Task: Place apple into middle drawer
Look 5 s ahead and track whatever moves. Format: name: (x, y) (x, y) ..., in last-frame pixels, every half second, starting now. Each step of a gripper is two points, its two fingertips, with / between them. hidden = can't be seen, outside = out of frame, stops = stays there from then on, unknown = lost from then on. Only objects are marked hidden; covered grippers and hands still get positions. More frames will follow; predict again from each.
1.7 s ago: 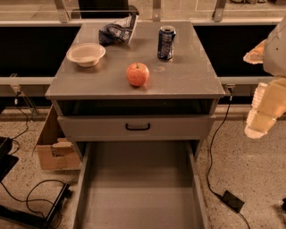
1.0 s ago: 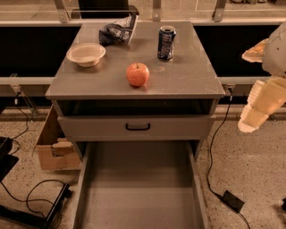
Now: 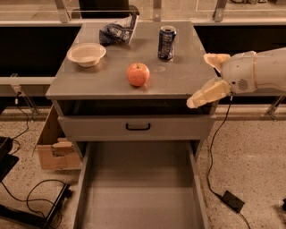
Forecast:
robot gripper: (205, 57)/(190, 104) (203, 58)/(188, 105) (188, 53)/(174, 97) (166, 50)/(152, 90) (148, 52)/(137, 87) (135, 58)/(126, 83) (130, 60)/(124, 79) stops

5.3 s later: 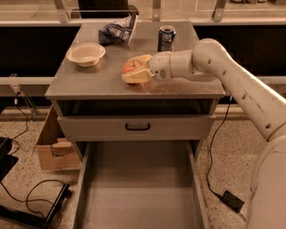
red apple: (134, 72) (133, 72) (133, 72) (132, 72) (131, 72) (131, 72) (130, 72) (137, 69) (143, 65) (165, 78) (191, 102)
robot gripper: (129, 60)/(123, 77) (128, 60)/(122, 77) (127, 60)/(122, 77) (128, 60)/(122, 80) (130, 59)/(122, 88) (134, 57)/(123, 88) (126, 61)/(119, 82) (133, 57)/(124, 78) (139, 52)/(129, 75) (163, 63)/(149, 90) (188, 85)/(172, 114)

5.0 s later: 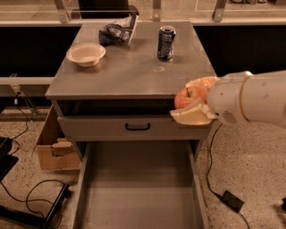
red apple: (191, 102) (203, 117) (215, 131) (197, 142) (179, 153) (160, 164) (141, 175) (133, 178) (129, 181) (126, 182) (125, 182)
robot gripper: (188, 85)/(172, 114) (200, 100)/(185, 126) (212, 115)/(199, 137) (194, 128)/(182, 149) (175, 140)/(166, 160) (157, 152)/(149, 172) (139, 164)/(131, 183) (130, 168)/(123, 186) (126, 171)/(120, 188) (124, 173)/(117, 190) (123, 173)/(117, 190)

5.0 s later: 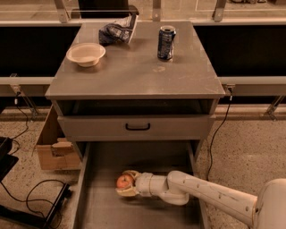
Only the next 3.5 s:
robot gripper: (123, 173)/(117, 190) (127, 169)/(116, 198) (132, 164)/(119, 204) (136, 167)/(126, 210) (144, 178)/(141, 227) (146, 177)/(146, 227) (149, 174)/(150, 227) (167, 168)/(171, 227)

